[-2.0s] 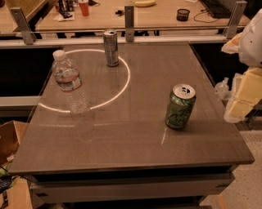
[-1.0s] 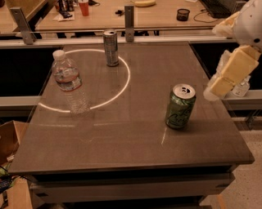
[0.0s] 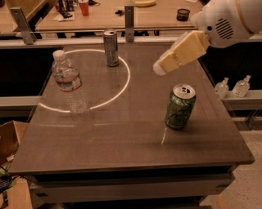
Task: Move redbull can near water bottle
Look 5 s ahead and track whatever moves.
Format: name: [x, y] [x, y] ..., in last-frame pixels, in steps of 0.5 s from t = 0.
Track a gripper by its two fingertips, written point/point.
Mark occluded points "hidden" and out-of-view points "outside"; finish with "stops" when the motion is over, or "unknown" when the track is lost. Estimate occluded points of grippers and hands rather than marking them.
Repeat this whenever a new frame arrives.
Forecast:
robot gripper: [157, 69]/[192, 20] [150, 67]/[186, 19] [147, 69]/[174, 22] [145, 67]/[173, 20] [140, 62]/[173, 18] [138, 59]/[171, 24] [136, 56]/[167, 27] [131, 56]/[160, 29] [126, 58]/[153, 30] [122, 58]/[146, 31] [116, 58]/[138, 31]

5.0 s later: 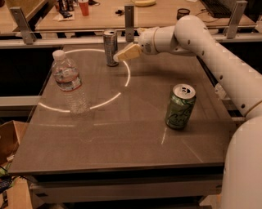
silver and blue Red Bull can: [111, 48] [111, 48] [111, 48] [111, 48] [111, 47] [112, 46] [112, 46] [103, 49] [97, 53] [91, 57] [86, 61]
robot gripper: [116, 58]/[138, 31] [112, 58]/[133, 31] [107, 57]/[128, 31] [103, 55]/[122, 32] [101, 50]/[113, 36] [103, 47]/[110, 40] [102, 48]/[109, 40] [94, 52]/[101, 43] [87, 56]/[94, 47] [81, 60]/[89, 50] [76, 64]/[83, 53]

